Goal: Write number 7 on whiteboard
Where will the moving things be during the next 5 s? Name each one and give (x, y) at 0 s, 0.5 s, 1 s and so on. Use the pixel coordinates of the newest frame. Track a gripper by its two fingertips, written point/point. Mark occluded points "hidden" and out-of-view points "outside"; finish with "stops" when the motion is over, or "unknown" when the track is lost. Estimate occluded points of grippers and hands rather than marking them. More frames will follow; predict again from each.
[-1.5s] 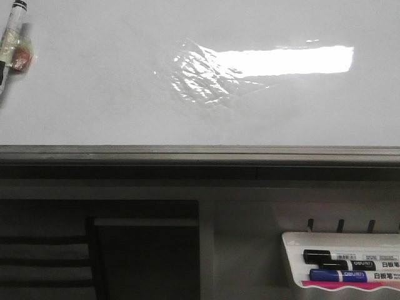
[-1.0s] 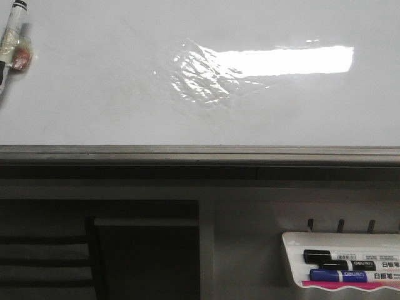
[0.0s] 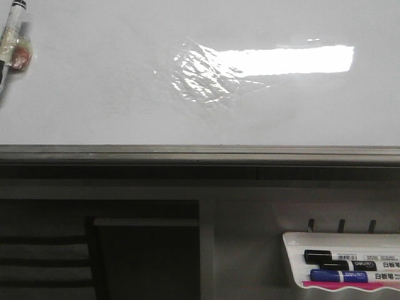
white marker with taped red magnet: (10, 49) (10, 49) (10, 49) (10, 49) (10, 49) (10, 49) (10, 49) (10, 49) (10, 49) (13, 51) (19, 53)
left gripper: outside outside outside outside outside outside outside outside (35, 92)/(27, 62) (25, 90)/(26, 62) (16, 93)/(17, 64)

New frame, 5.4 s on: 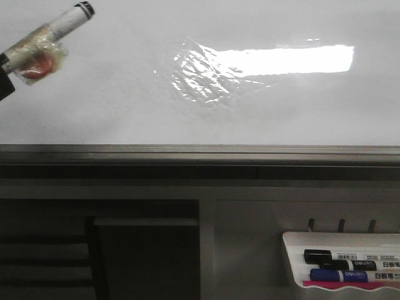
white marker with taped red magnet: (29, 50) (139, 39) (141, 37) (141, 37) (142, 36) (169, 43) (319, 7) (327, 30) (306, 27) (285, 38) (299, 42)
left gripper: (9, 92)/(4, 65) (92, 106)/(89, 58) (94, 105)/(94, 58) (95, 105)/(95, 59) (95, 104)/(95, 59) (93, 101)/(107, 56) outside outside outside outside outside
right gripper: outside (312, 47)/(341, 31) (178, 70)/(208, 34) (150, 55)/(172, 29) (151, 42)/(168, 25) (171, 52)/(189, 34) (339, 4)/(353, 0) (338, 25)/(354, 25) (311, 20)/(328, 23) (286, 34)/(303, 37) (300, 37)/(317, 41)

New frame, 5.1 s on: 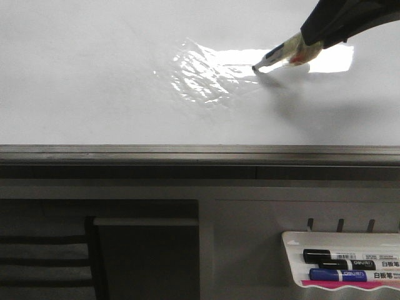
white marker with taped red magnet: (303, 43) (279, 99) (273, 32) (288, 36) (288, 36) (289, 34) (219, 21) (114, 5) hidden hidden hidden
left gripper: outside outside (81, 54)/(79, 24) (203, 92)/(198, 51) (225, 102)/(217, 61) (234, 103)/(226, 64) (177, 85)/(168, 48) (89, 58)/(80, 26) outside outside outside
right gripper: (304, 37)/(321, 41) (283, 96)/(302, 95) (280, 35)/(296, 25) (298, 43)/(312, 26) (298, 43)/(312, 26) (299, 43)/(312, 20) (299, 45)/(309, 13) outside outside outside outside

